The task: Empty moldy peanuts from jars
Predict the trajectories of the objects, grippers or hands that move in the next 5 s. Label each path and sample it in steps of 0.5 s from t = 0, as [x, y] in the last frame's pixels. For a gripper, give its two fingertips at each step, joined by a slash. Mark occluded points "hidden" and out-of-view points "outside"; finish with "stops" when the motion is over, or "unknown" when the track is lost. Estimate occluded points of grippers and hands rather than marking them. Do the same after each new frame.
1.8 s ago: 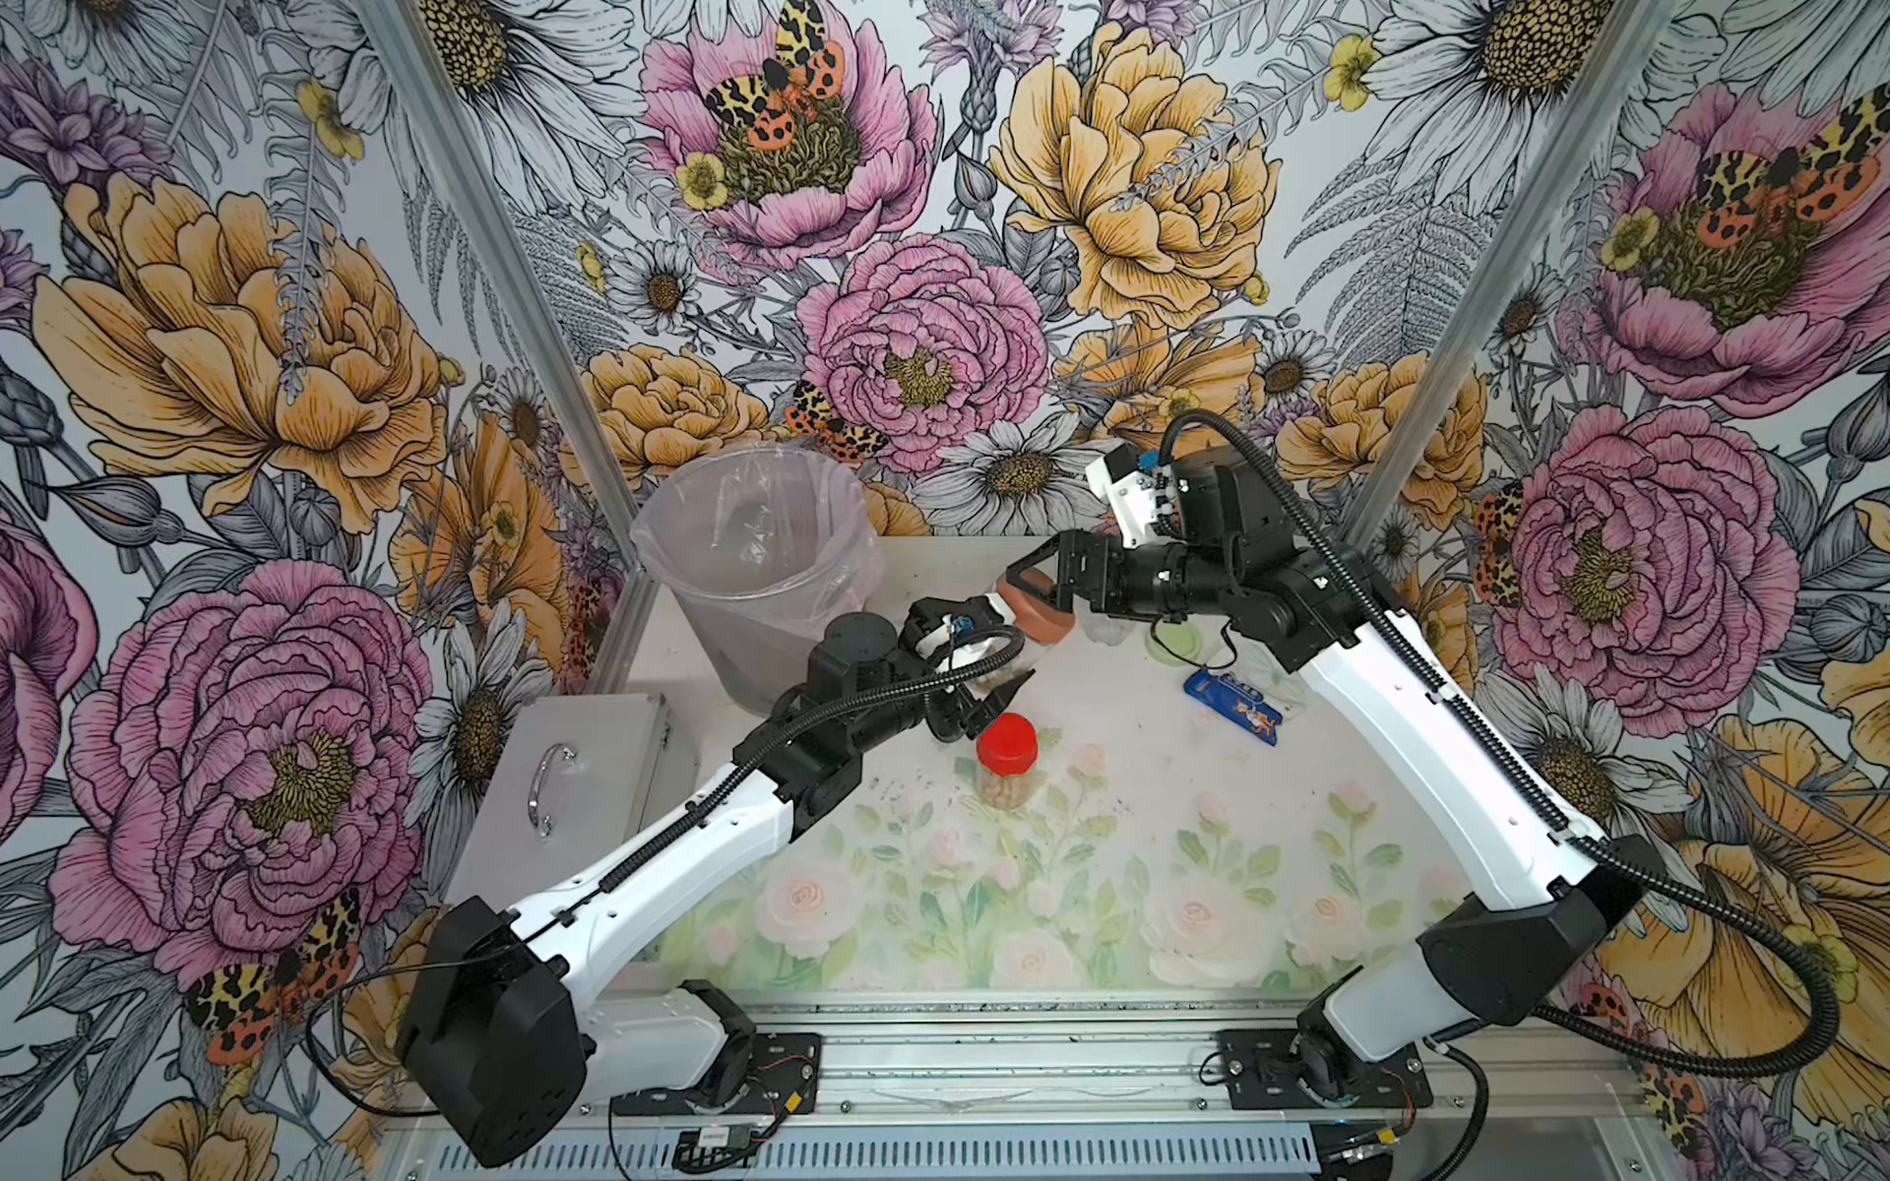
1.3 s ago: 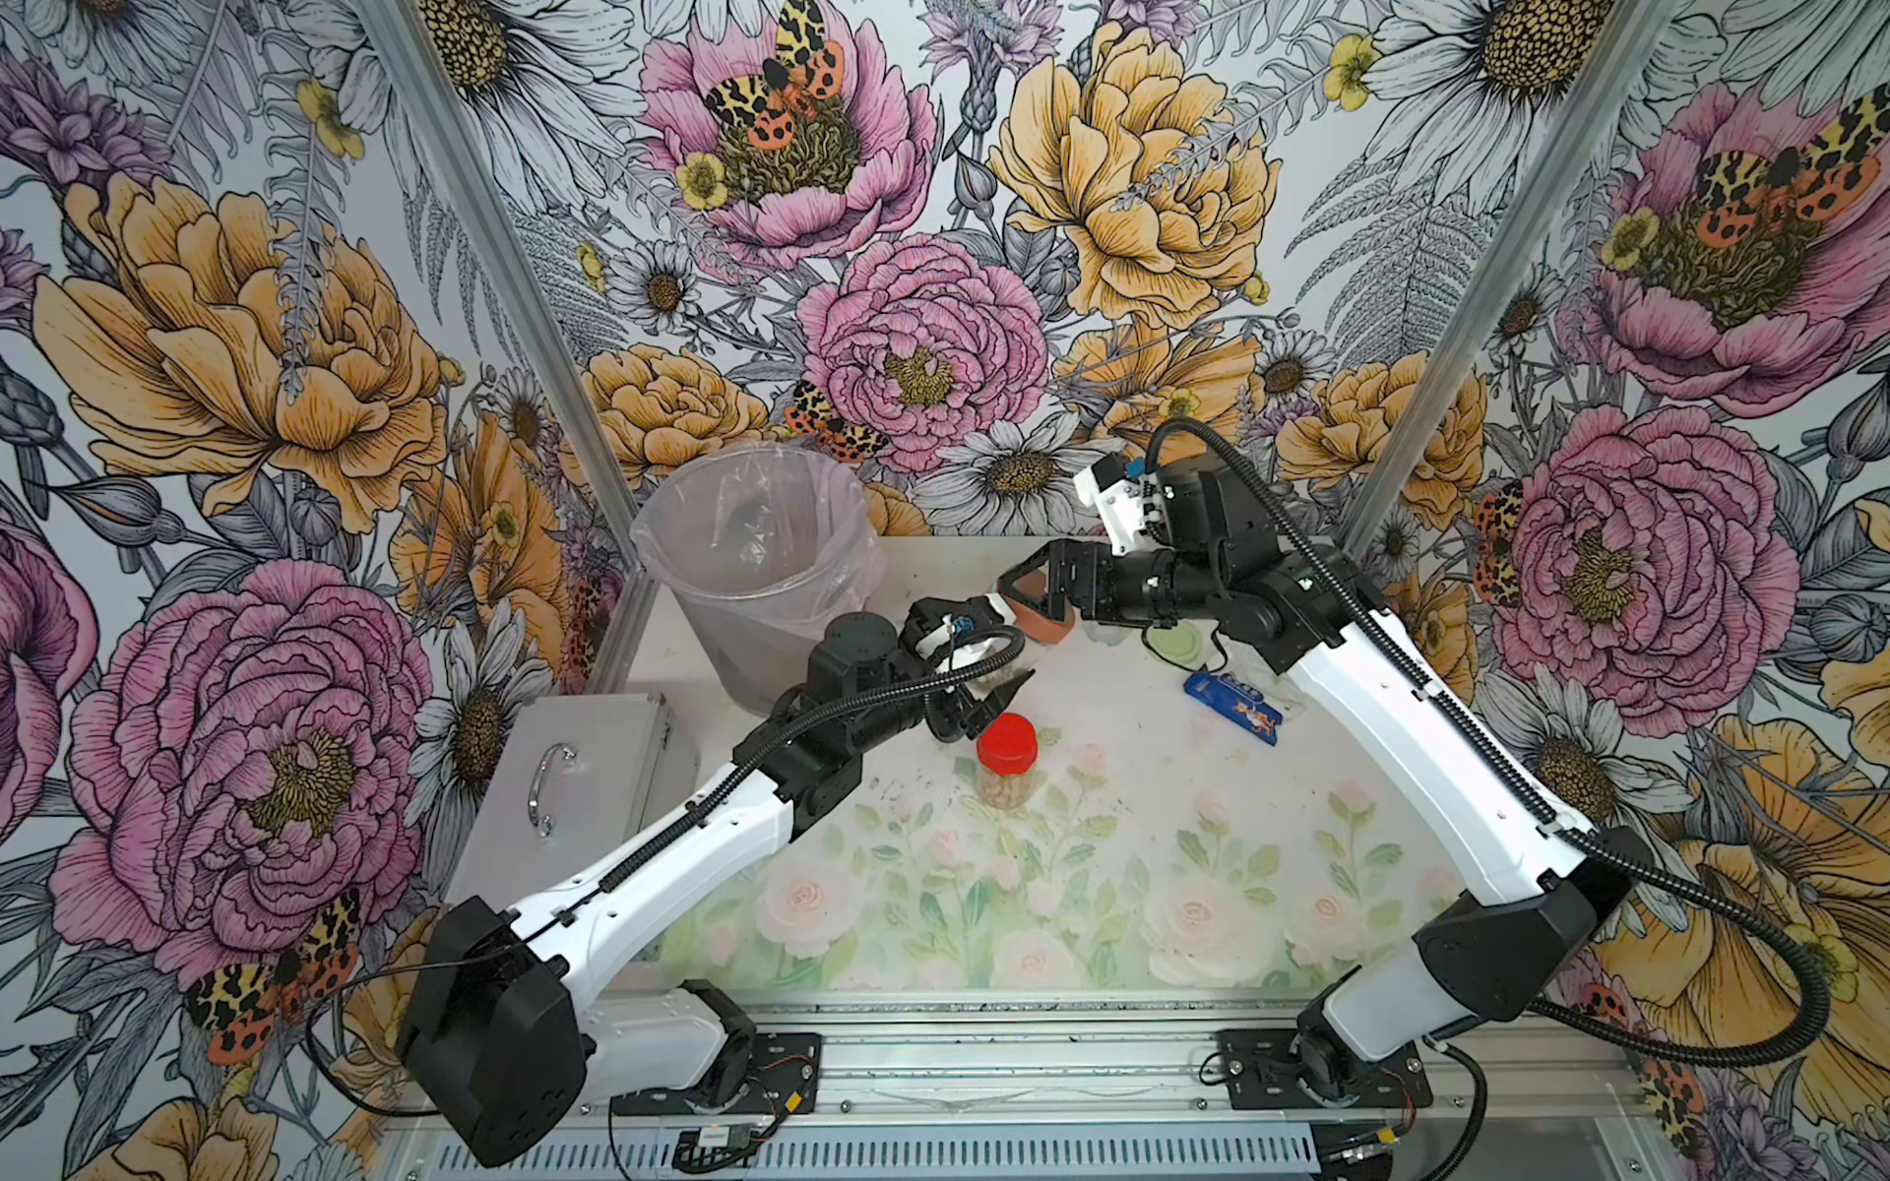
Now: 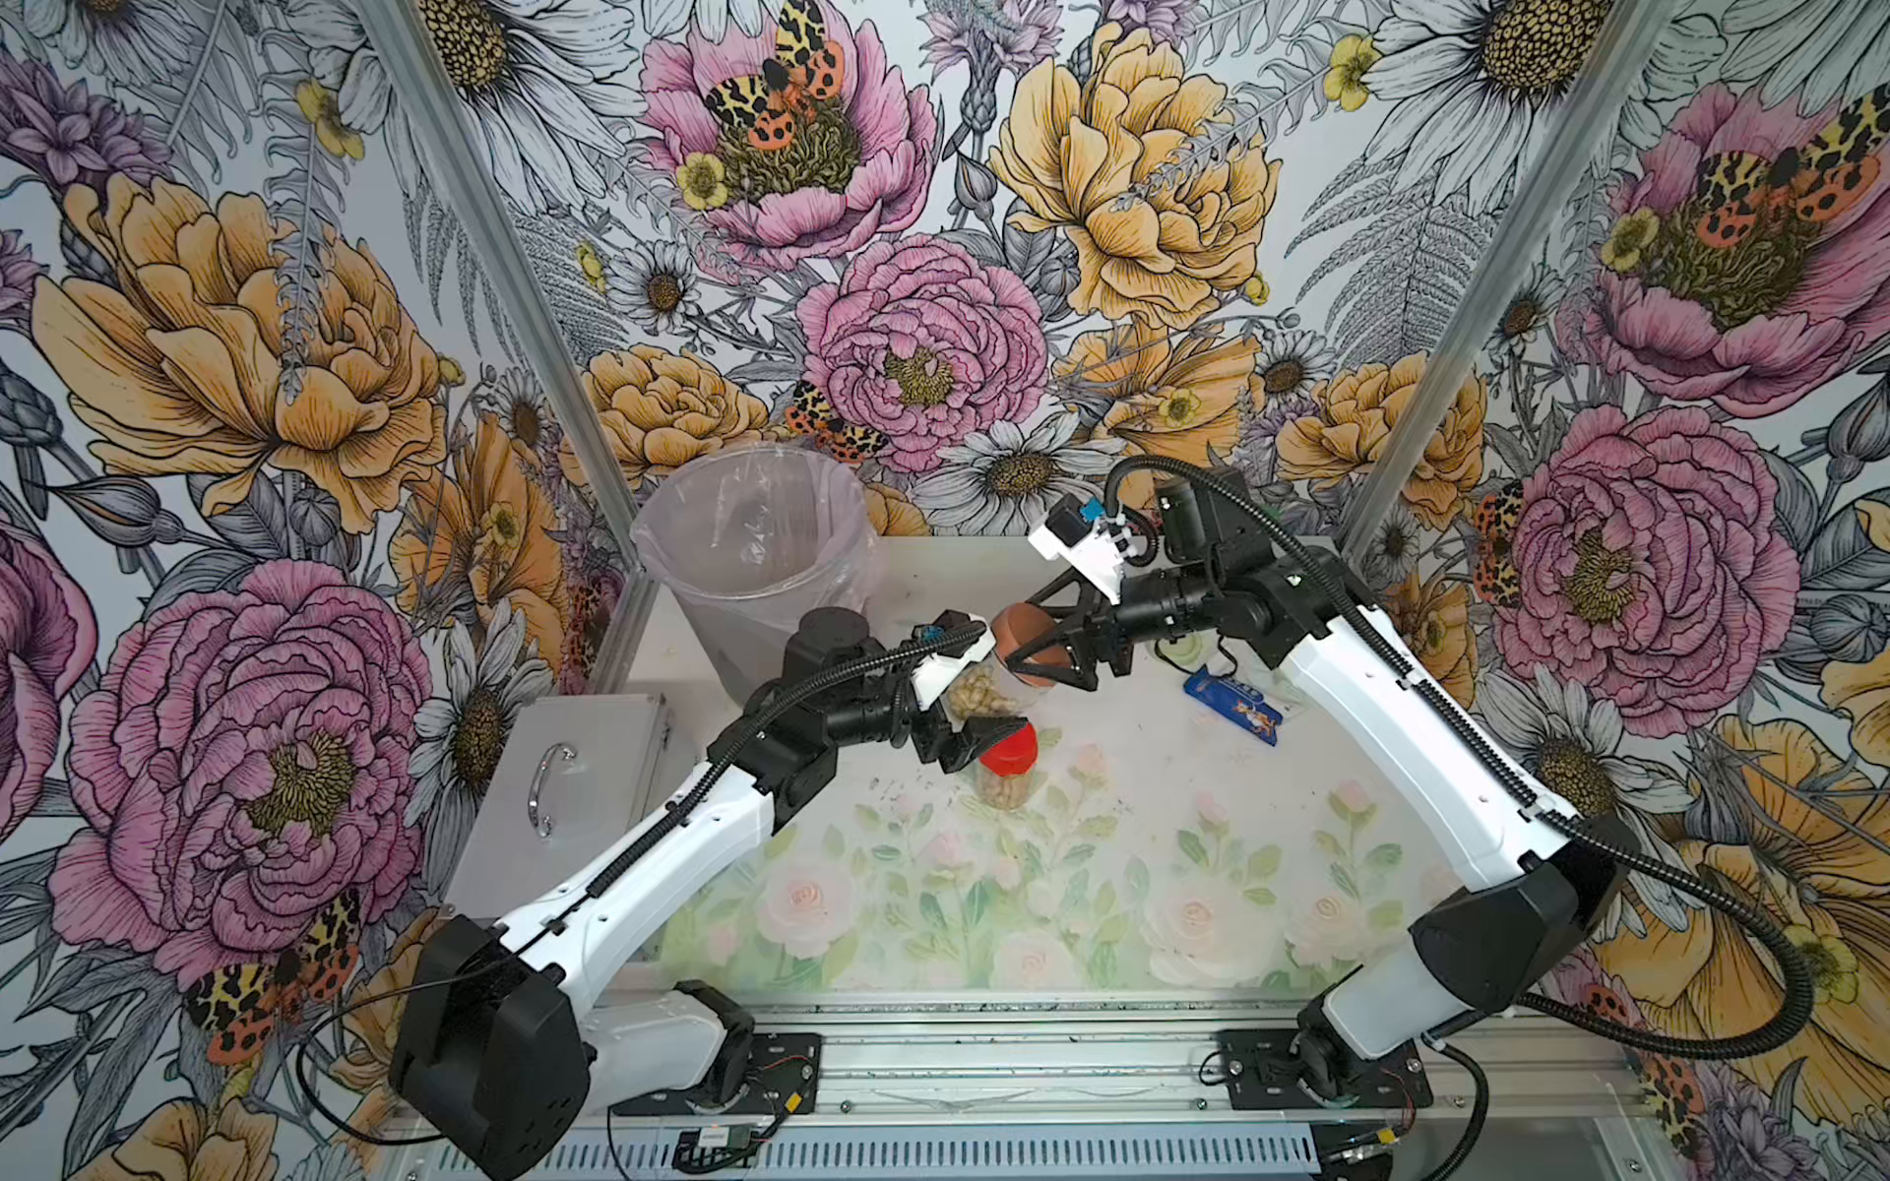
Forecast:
clear jar of peanuts: [989, 670] [998, 682] [1001, 682] [992, 670] [980, 653] [977, 640] [973, 624] [957, 598] [937, 567] [881, 511] [816, 489]
brown jar lid: [1031, 638] [1036, 653] [1045, 655] [1048, 655] [1074, 668] [1122, 674] [1150, 692] [1161, 710] stops
robot's left gripper: [987, 650]/[1021, 717] [994, 663]/[1021, 732] [1000, 664]/[1023, 734] [991, 652]/[1018, 719] [977, 638]/[1009, 702] [969, 624]/[1003, 687] [963, 603]/[1000, 665] [939, 583]/[980, 642] [921, 571]/[964, 629] [854, 498]/[907, 555] [752, 488]/[812, 539]
robot's right gripper: [1008, 664]/[1024, 616] [1027, 687]/[1029, 628] [1040, 694]/[1033, 627] [1044, 693]/[1033, 625] [1067, 688]/[1065, 626] [1102, 663]/[1141, 648] [1123, 677]/[1175, 683] [1133, 701]/[1188, 707] [1130, 708]/[1194, 714] [1127, 690]/[1190, 693] [1113, 674]/[1173, 673]

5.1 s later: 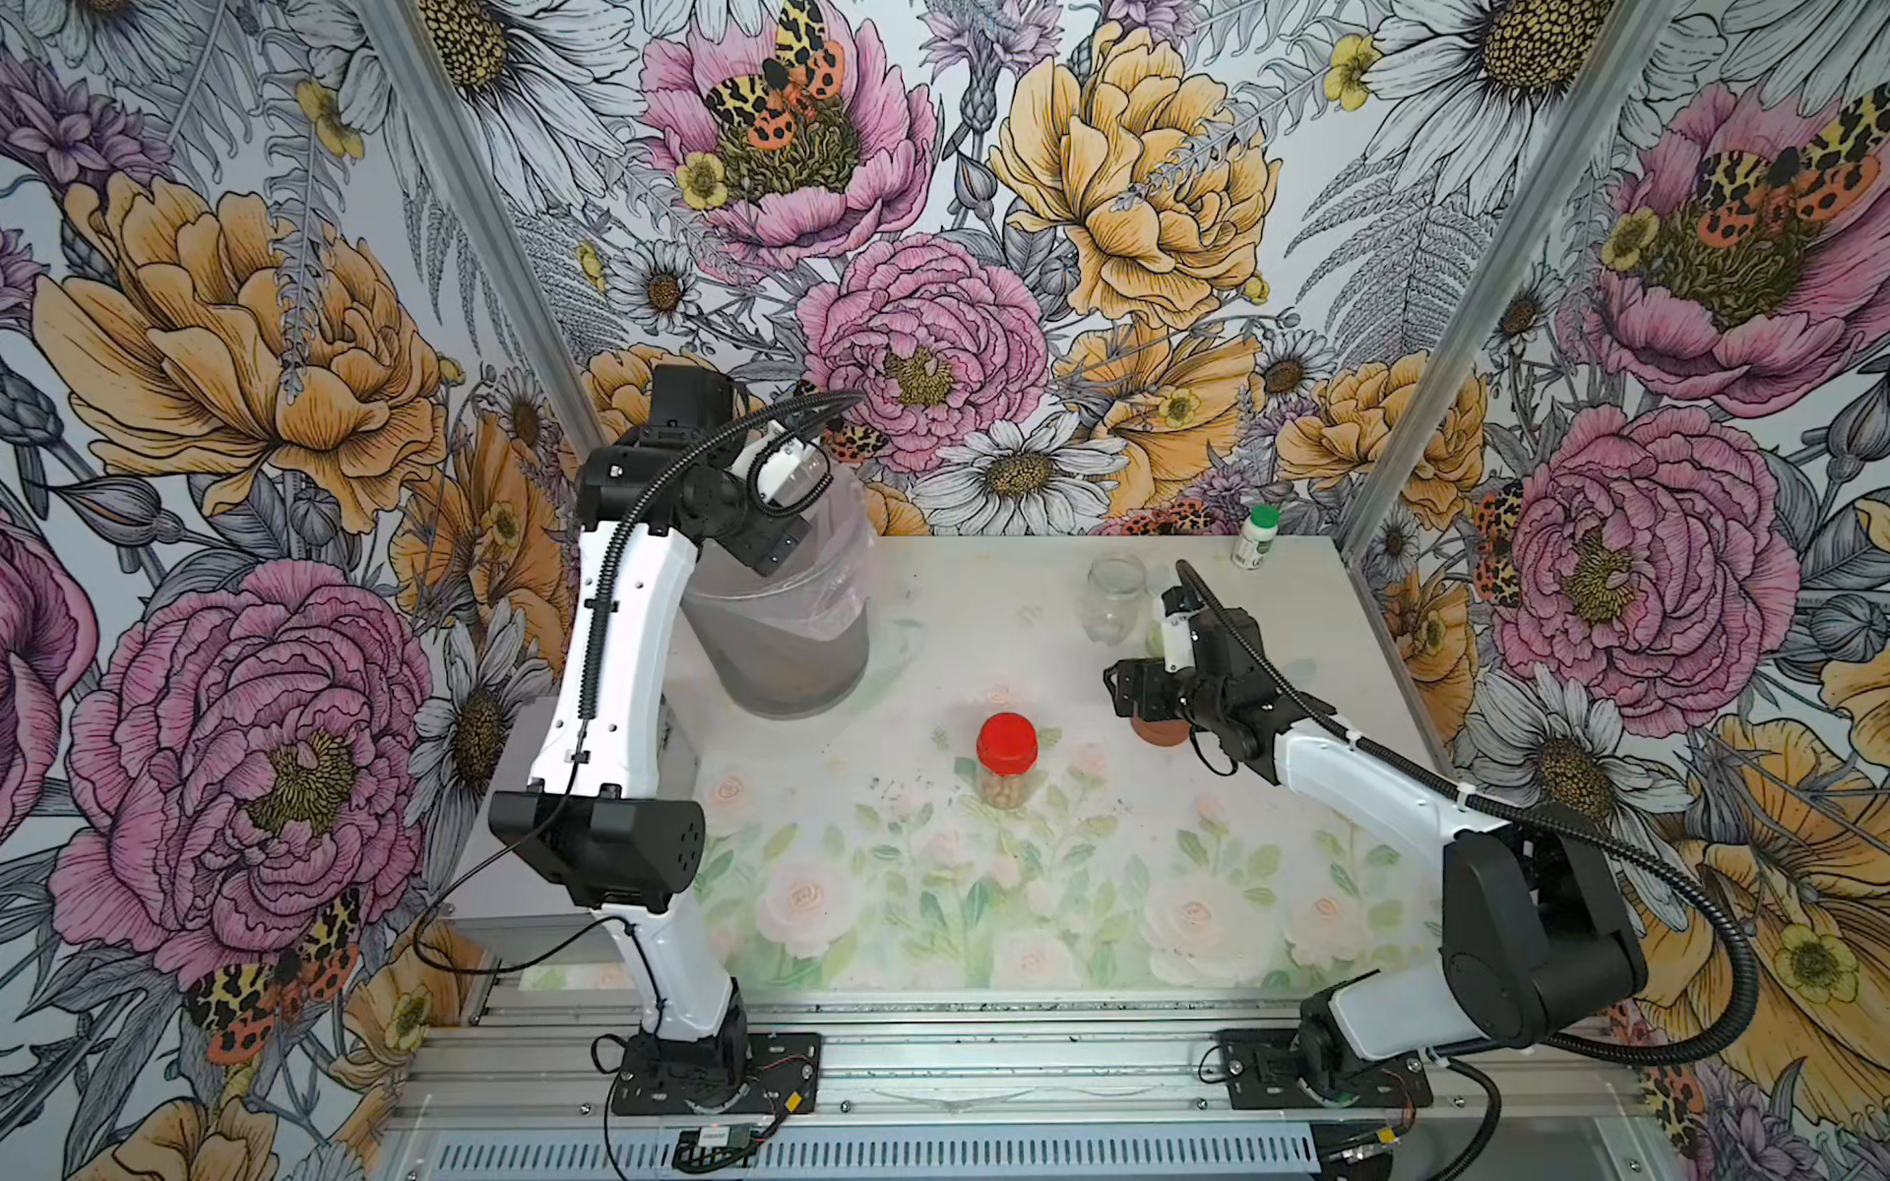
clear jar of peanuts: [803, 487] [783, 514] [781, 534] [785, 540] [800, 534] [797, 543] [787, 536] [783, 543] [806, 561] [797, 567] [786, 558]
robot's left gripper: [731, 491]/[790, 541] [679, 494]/[729, 555] [702, 506]/[726, 573] [706, 495]/[723, 562] [746, 481]/[760, 550] [720, 500]/[738, 570] [708, 504]/[736, 571] [710, 512]/[736, 579] [754, 534]/[775, 600] [738, 548]/[760, 616] [715, 535]/[743, 601]
robot's right gripper: [1105, 675]/[1165, 672] [1083, 682]/[1138, 677] [1073, 691]/[1126, 685] [1070, 694]/[1123, 688] [1068, 692]/[1120, 686] [1060, 690]/[1112, 682] [1051, 686]/[1102, 676] stops

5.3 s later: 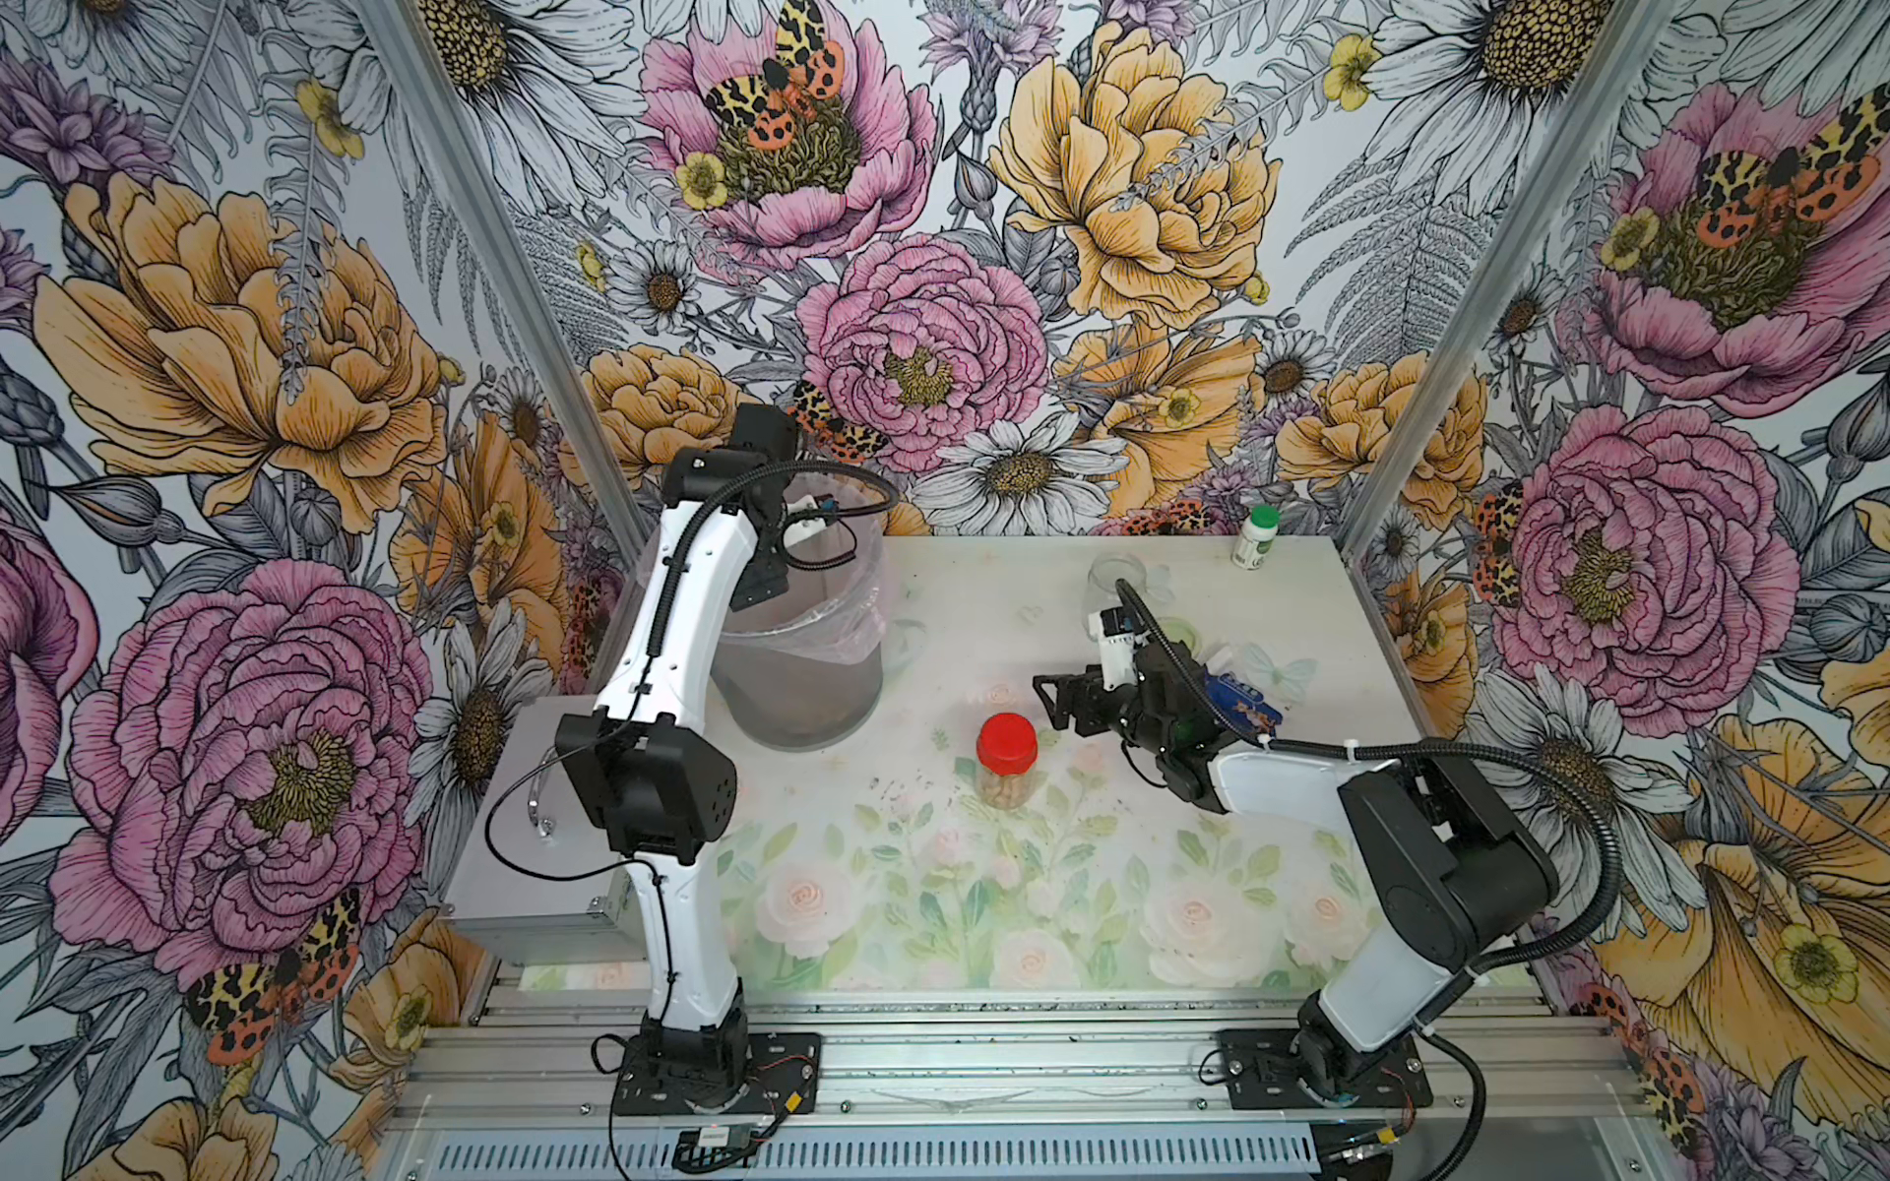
robot's left gripper: [712, 530]/[743, 594] [697, 557]/[734, 616] [709, 553]/[746, 611] [711, 551]/[748, 609] [717, 546]/[755, 604] [732, 550]/[765, 609] [723, 541]/[759, 600] [728, 521]/[771, 576] [763, 523]/[810, 570] [722, 521]/[757, 584] [725, 546]/[761, 605]
robot's right gripper: [1036, 680]/[1086, 671] [1036, 674]/[1085, 665] [1040, 673]/[1090, 664] [1042, 666]/[1093, 656] [1047, 656]/[1097, 647] [1051, 655]/[1100, 647] [1049, 650]/[1096, 641] [1050, 651]/[1098, 644] [1065, 640]/[1113, 632] stops

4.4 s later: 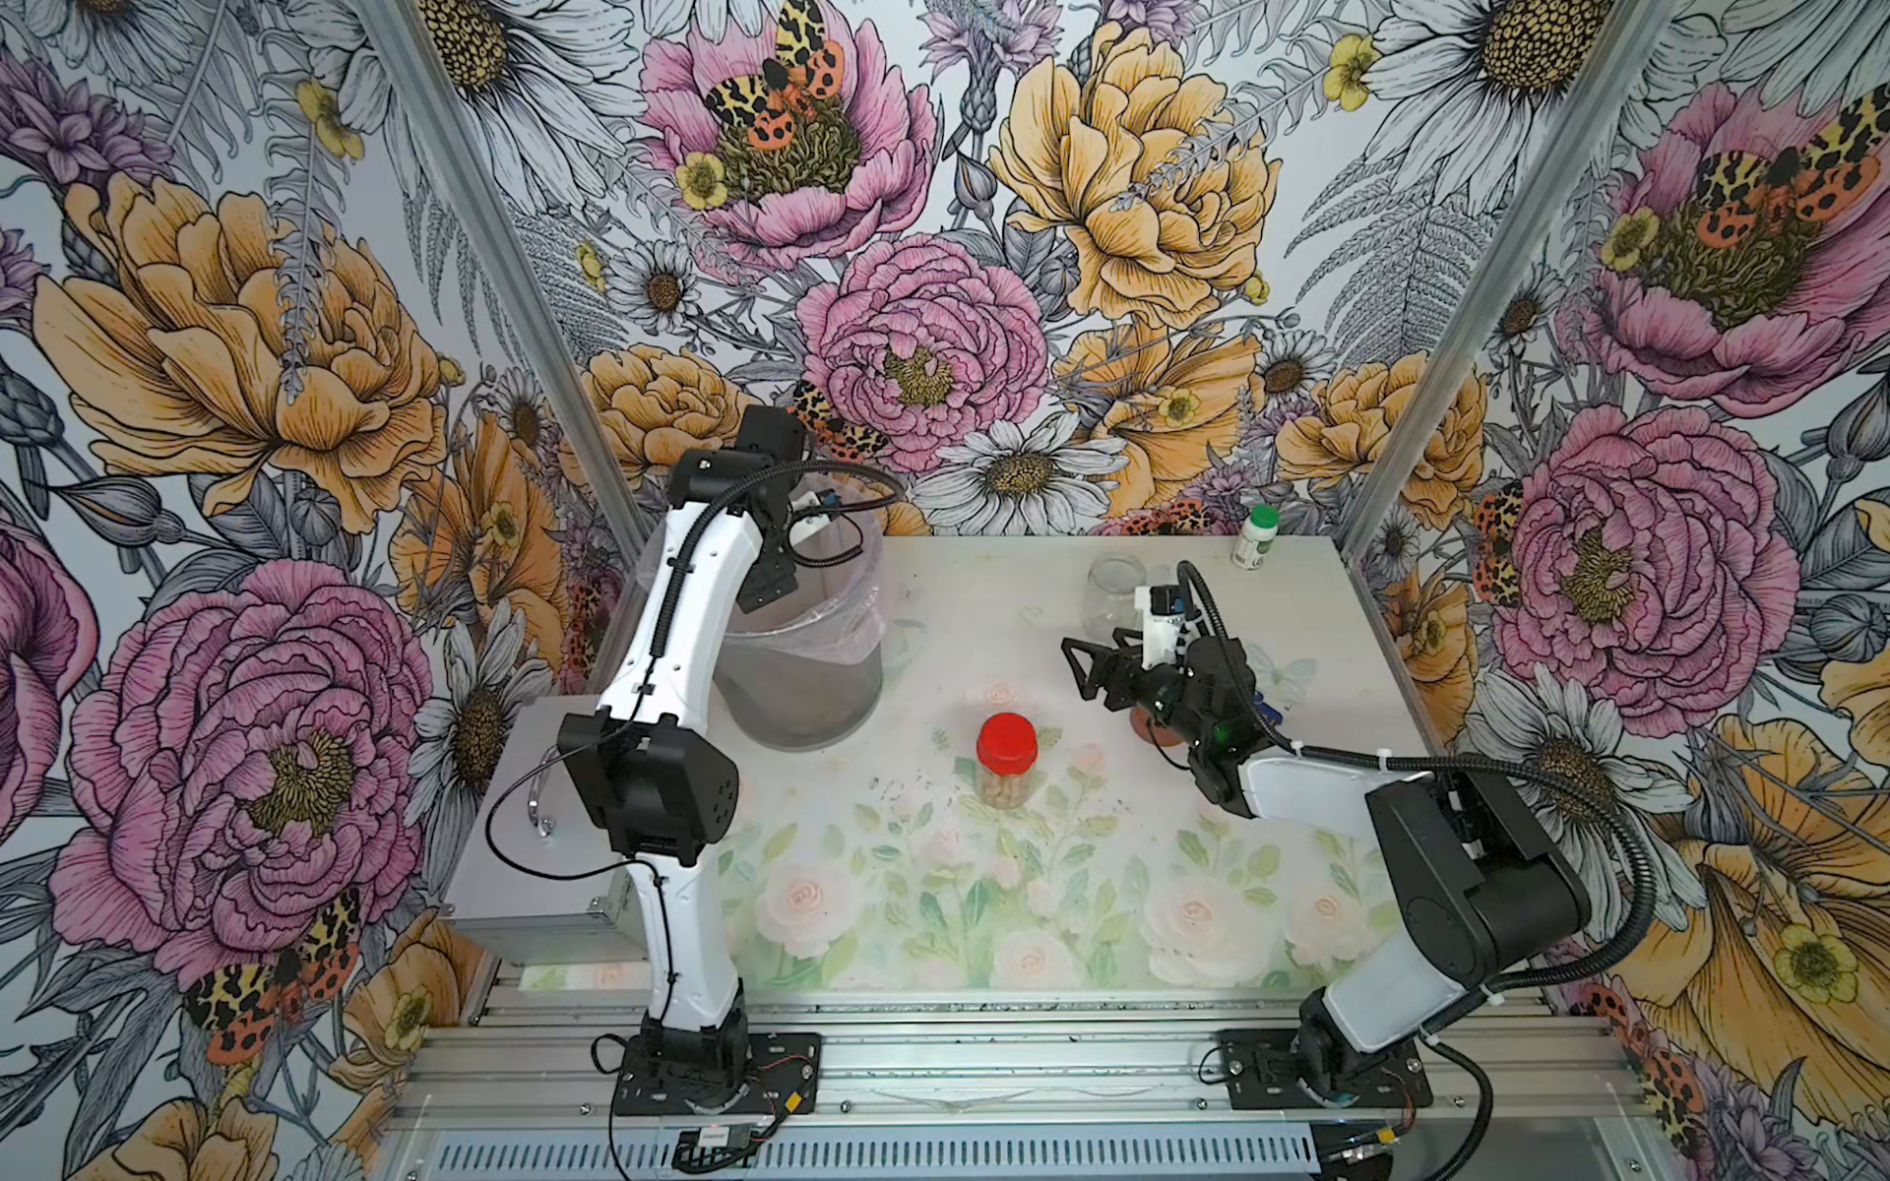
clear jar of peanuts: [785, 552] [781, 555] [776, 558] [771, 561] [771, 548] [777, 539] [806, 549] [785, 555] [780, 514] [761, 489] [757, 510]
robot's left gripper: [715, 533]/[751, 595] [715, 544]/[751, 604] [711, 578]/[750, 634] [710, 561]/[753, 616] [718, 540]/[763, 594] [733, 535]/[776, 592] [737, 545]/[778, 601] [720, 559]/[764, 612] [733, 506]/[789, 550] [713, 517]/[776, 557] [694, 483]/[761, 522]

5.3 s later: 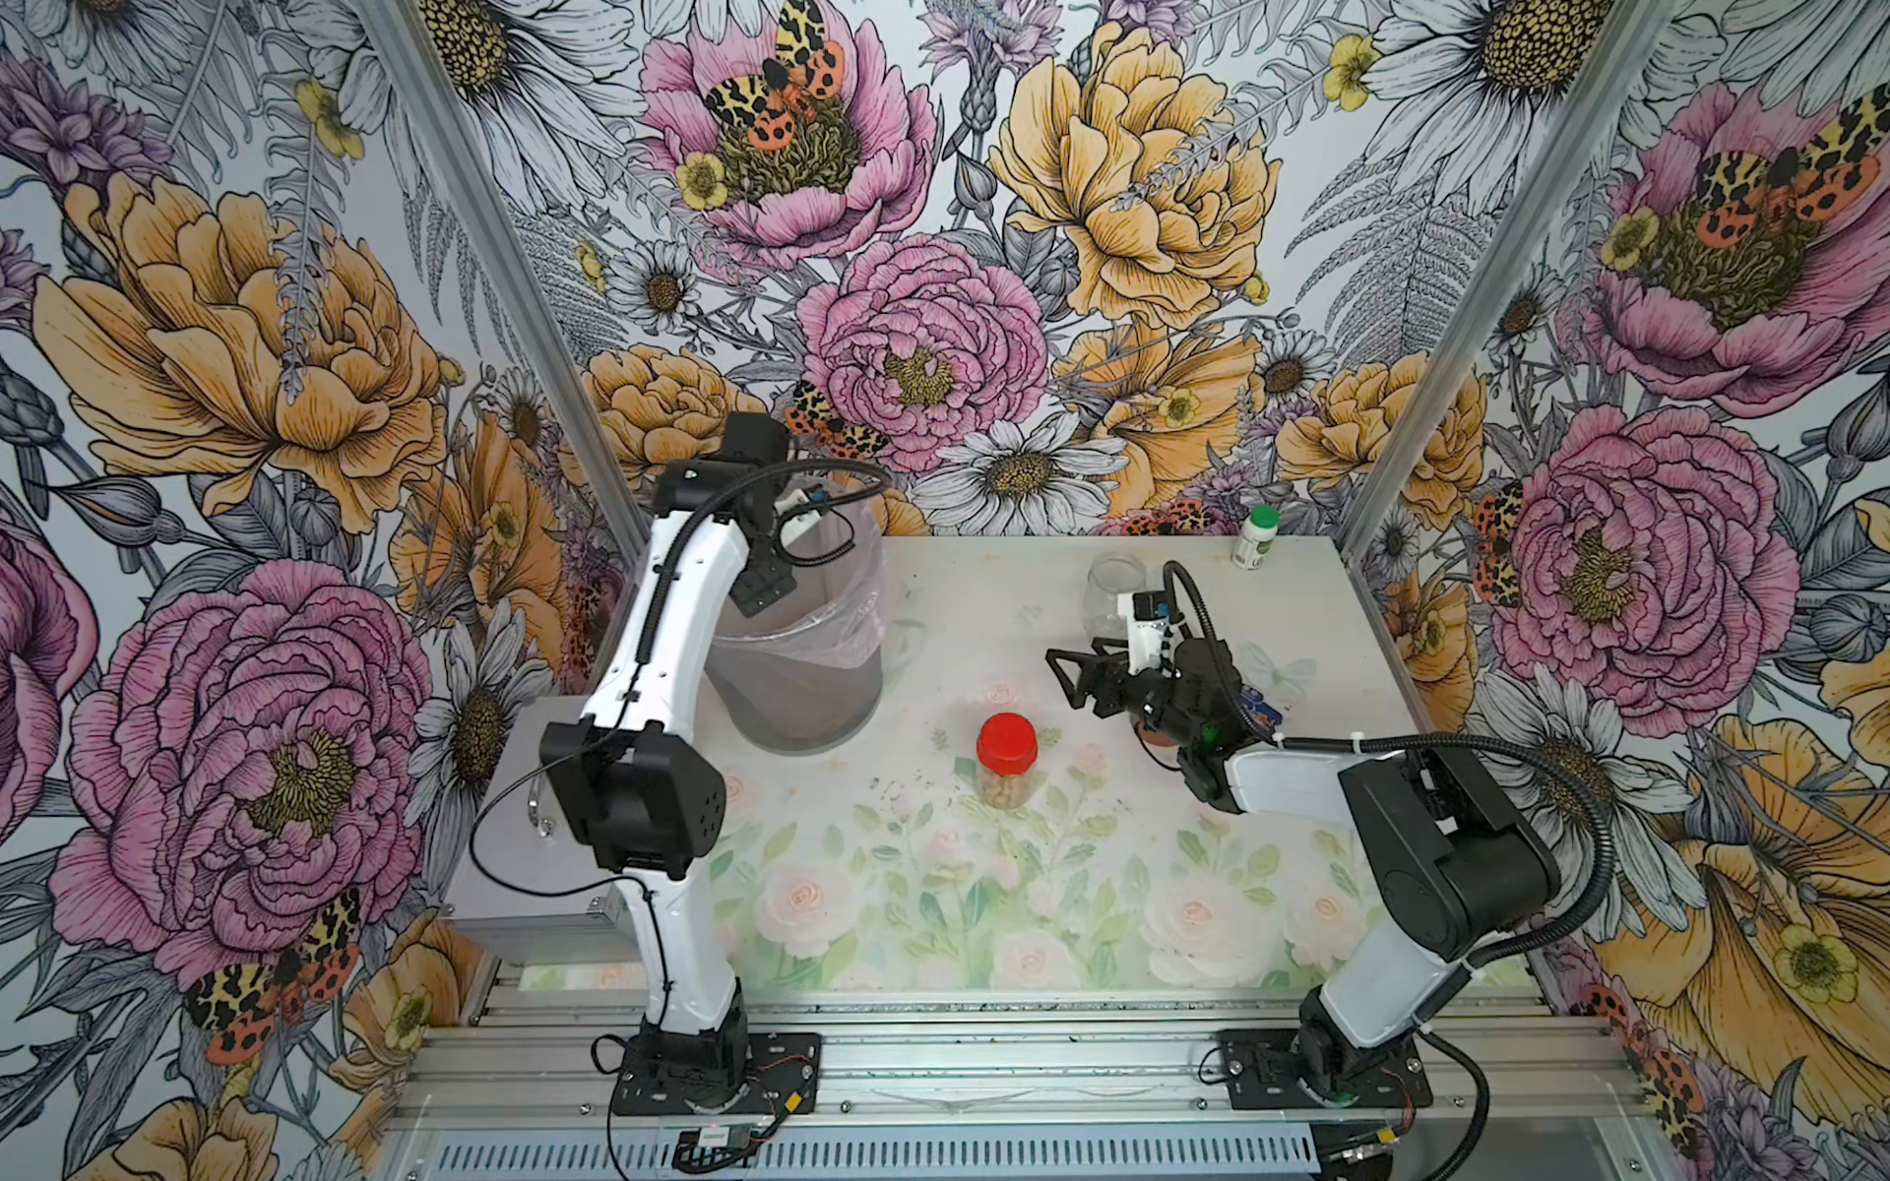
clear jar of peanuts: [785, 543] [774, 558] [774, 561] [782, 553] [762, 516] [731, 496] [790, 544] [813, 557] stops
robot's left gripper: [713, 539]/[755, 597] [697, 543]/[726, 607] [699, 542]/[729, 607] [713, 556]/[744, 617] [705, 544]/[763, 586] [700, 532]/[762, 561] [739, 516]/[771, 582] [713, 519]/[733, 589] [717, 517]/[732, 588] [697, 504]/[715, 581] [712, 512]/[736, 586]

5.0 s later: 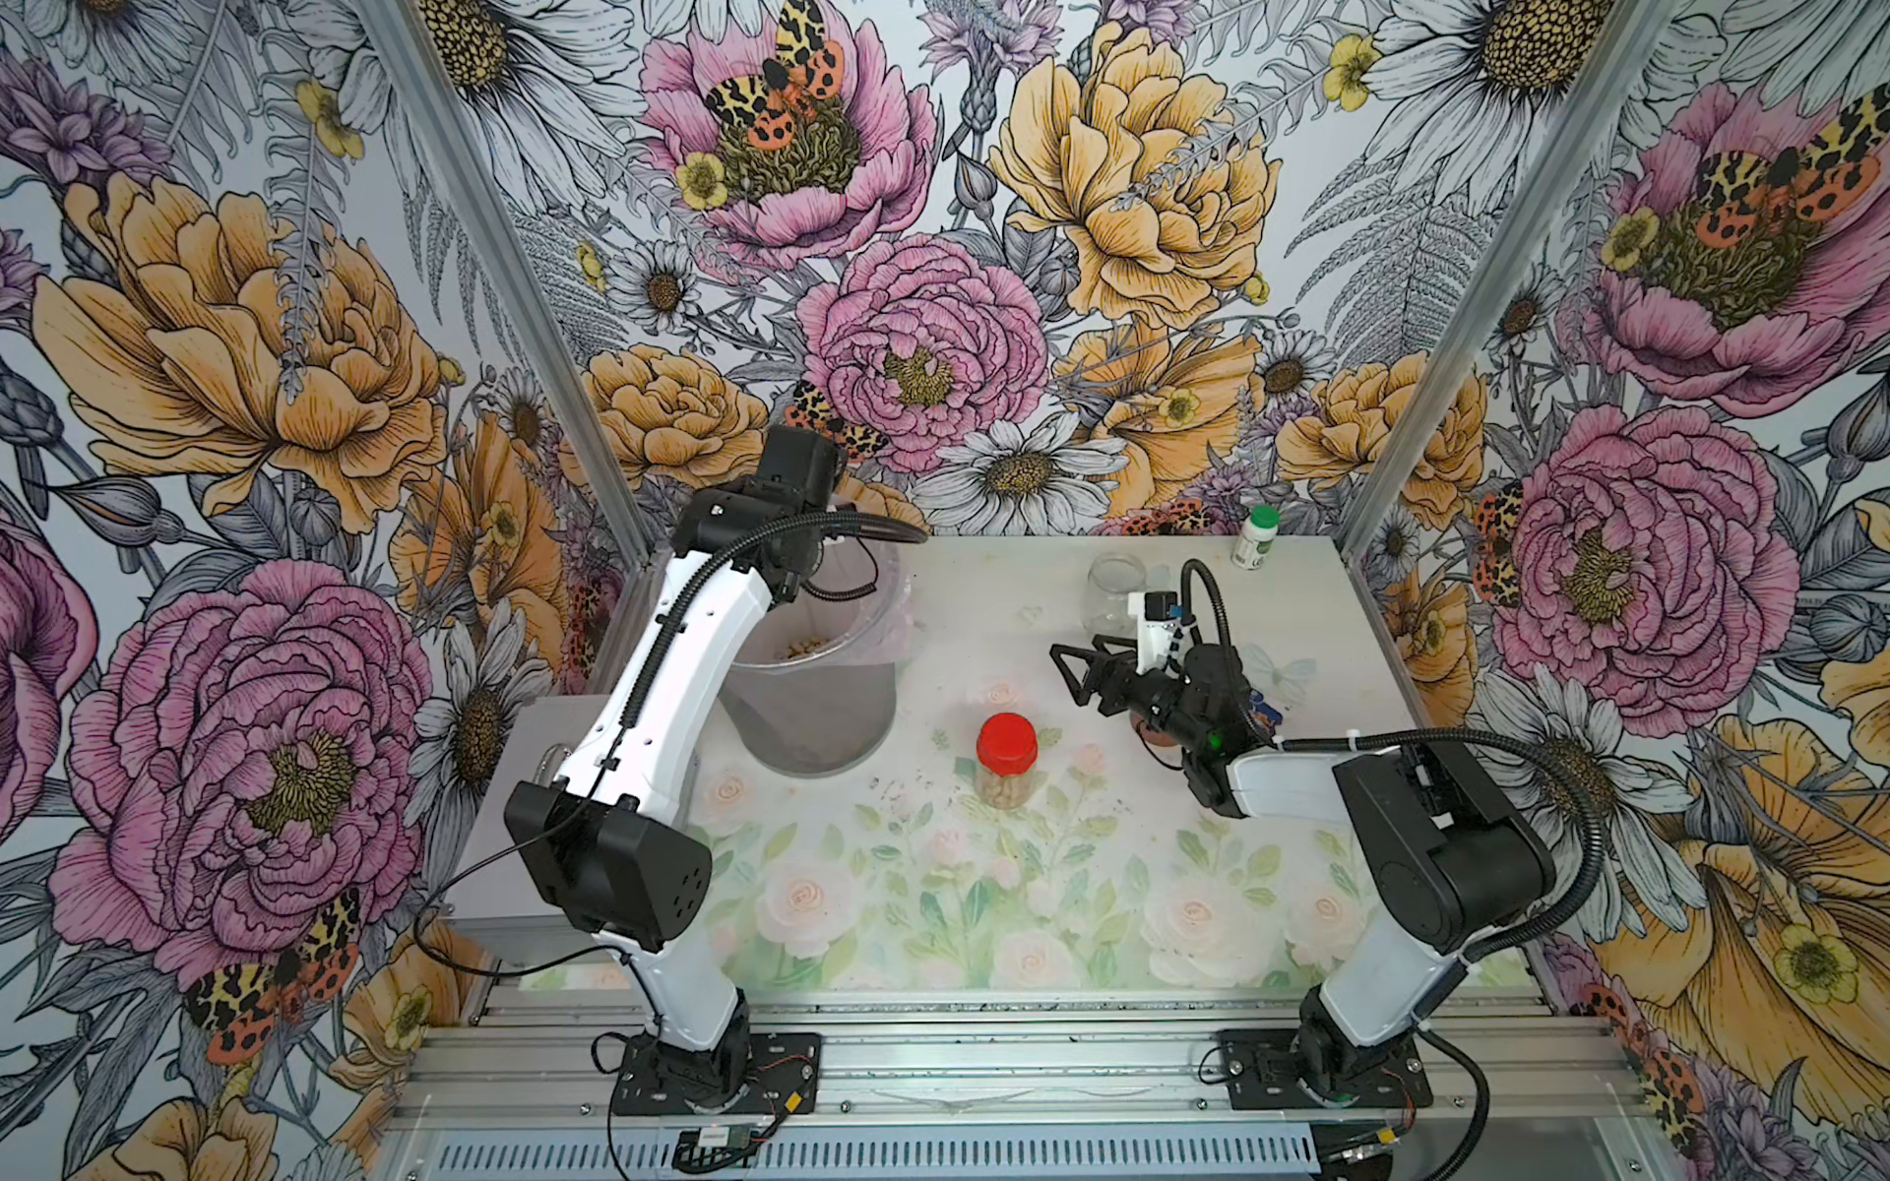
clear jar of peanuts: [806, 558] [806, 552] [806, 543] [877, 511] [1022, 567] [1073, 581] [1080, 579] [1067, 543] [1081, 543] [1097, 567] [1101, 570]
robot's left gripper: [712, 512]/[736, 586] [722, 511]/[745, 584] [727, 522]/[772, 586] [838, 503]/[889, 564] [1008, 569]/[1046, 627] [1053, 571]/[1092, 625] [1067, 578]/[1104, 634] [1047, 527]/[1083, 591] [1077, 544]/[1104, 603] [1103, 572]/[1127, 632] [1101, 582]/[1127, 639]
robot's right gripper: [1055, 647]/[1094, 640] [1056, 646]/[1094, 639] [1049, 648]/[1085, 639] [1081, 605]/[1101, 593] [1123, 593]/[1127, 585] [1114, 602]/[1131, 599] [1111, 595]/[1130, 593] [1118, 588]/[1136, 580] [1138, 571]/[1151, 551] [1106, 560]/[1118, 541] [1084, 566]/[1098, 546]

